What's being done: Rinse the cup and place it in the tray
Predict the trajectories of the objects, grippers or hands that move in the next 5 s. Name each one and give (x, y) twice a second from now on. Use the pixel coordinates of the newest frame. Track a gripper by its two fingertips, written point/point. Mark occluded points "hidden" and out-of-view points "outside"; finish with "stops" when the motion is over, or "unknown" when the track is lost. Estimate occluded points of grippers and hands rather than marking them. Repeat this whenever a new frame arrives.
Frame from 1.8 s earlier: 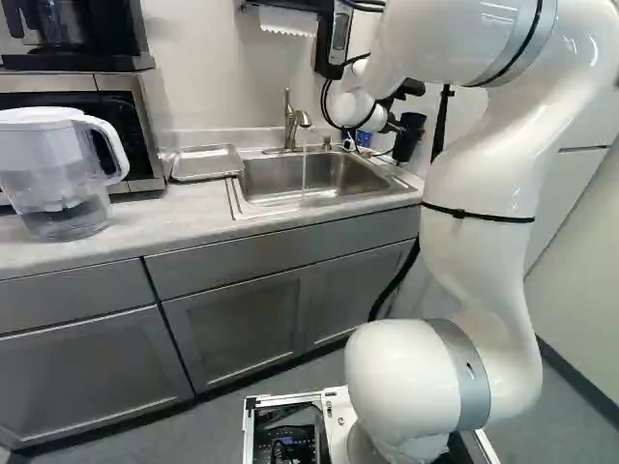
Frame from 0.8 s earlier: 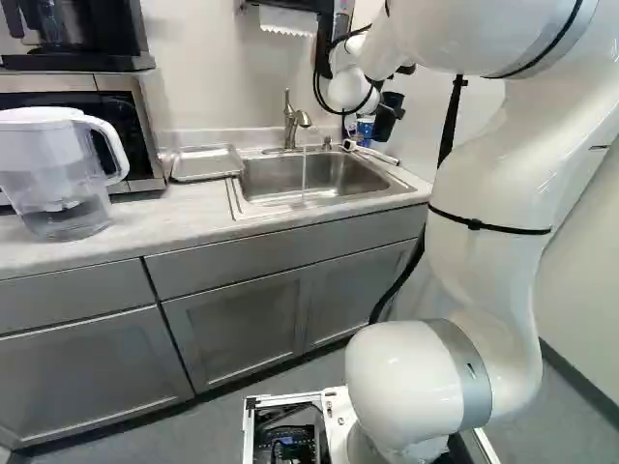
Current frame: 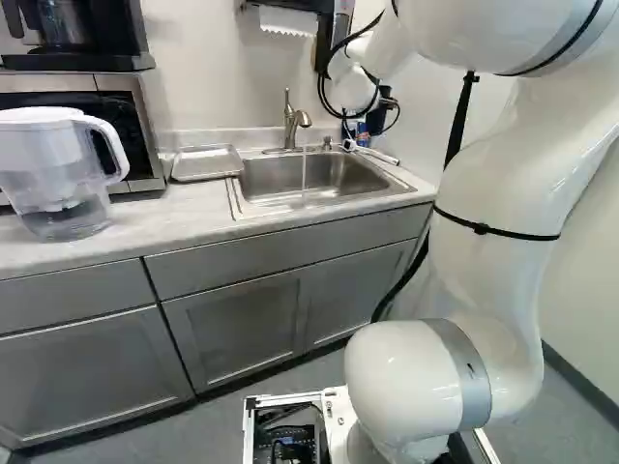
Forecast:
black cup: (376, 111) (365, 109) (353, 109) (347, 112) (340, 115) (336, 122) (335, 132) (331, 141) (325, 147) (319, 151) (314, 153)
robot gripper: (368, 101)/(392, 105) (354, 100)/(379, 102) (341, 100)/(367, 102) (335, 103)/(360, 104) (329, 106)/(354, 106) (325, 113)/(350, 113) (323, 123)/(348, 123) (319, 133)/(345, 133) (313, 139)/(339, 139) (306, 143)/(332, 142) (301, 144)/(327, 143)

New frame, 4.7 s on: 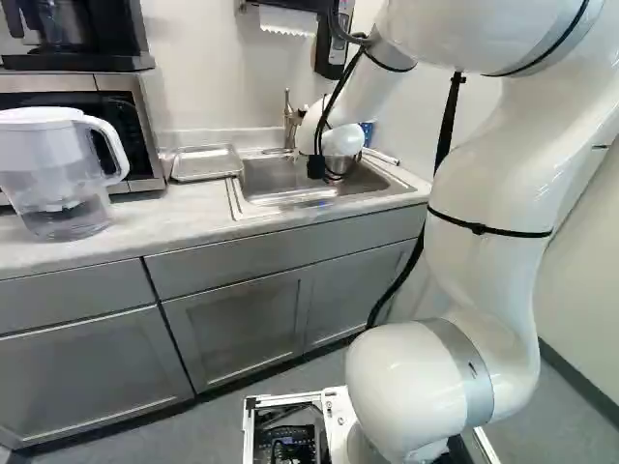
black cup: (316, 153) (312, 153) (309, 153) (305, 153) stops
robot gripper: (304, 144)/(330, 143) (300, 144)/(326, 143) (296, 144)/(322, 143) (292, 144)/(318, 143) stops

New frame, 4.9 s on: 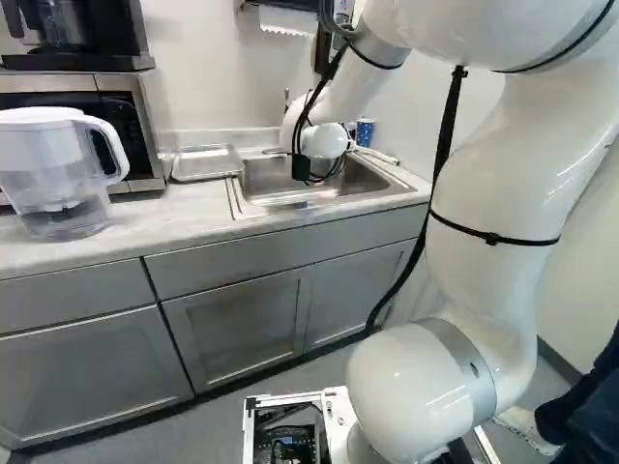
black cup: (301, 154) (301, 154) (296, 155) (283, 155) (269, 149) (261, 140) (256, 132) (253, 128) (253, 127) stops
robot gripper: (288, 145)/(314, 144) (288, 145)/(314, 144) (283, 146)/(309, 145) (270, 147)/(296, 146) (255, 140)/(281, 139) (250, 130)/(275, 133) (246, 119)/(271, 127) (246, 113)/(269, 126) (250, 111)/(268, 130) (253, 109)/(266, 133) (255, 108)/(264, 133)

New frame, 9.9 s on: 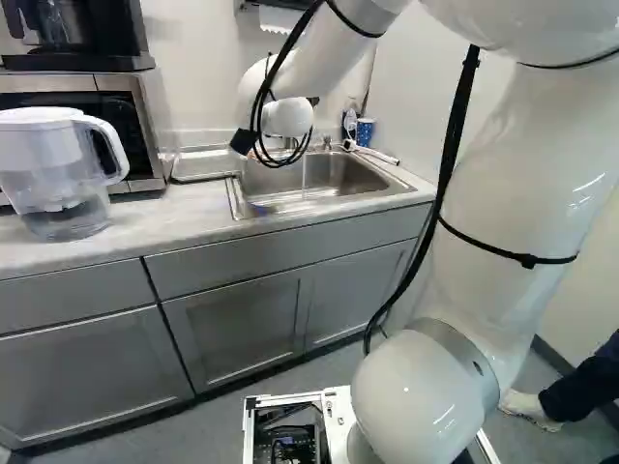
black cup: (253, 128) (253, 129) (253, 128) (249, 127) (235, 126) (221, 127) (214, 134) (214, 139) (214, 143) stops
robot gripper: (248, 112)/(269, 128) (245, 115)/(269, 125) (240, 119)/(267, 120) (235, 119)/(261, 118) (221, 118)/(247, 116) (207, 119)/(234, 117) (200, 127)/(226, 125) (200, 131)/(226, 129) (199, 135)/(226, 134) (198, 133)/(229, 131) (195, 126)/(233, 122)

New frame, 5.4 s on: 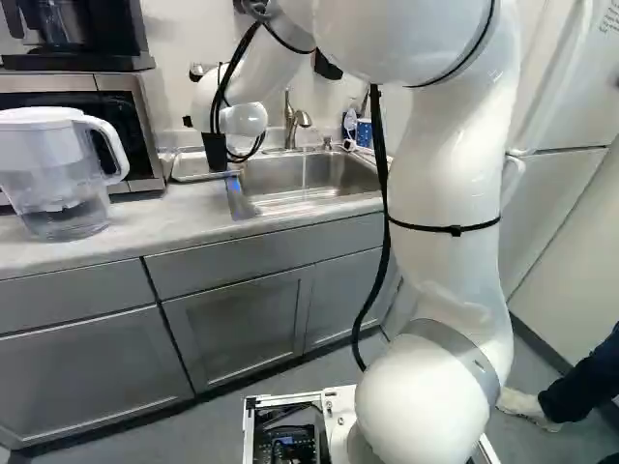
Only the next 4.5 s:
robot gripper: (193, 120)/(237, 116) (192, 110)/(237, 106) (194, 101)/(239, 97) (207, 89)/(251, 85) (221, 79)/(265, 75) (235, 69)/(279, 66) (246, 62)/(290, 60) (250, 65)/(292, 63) (252, 69)/(294, 68) (252, 73)/(293, 73)

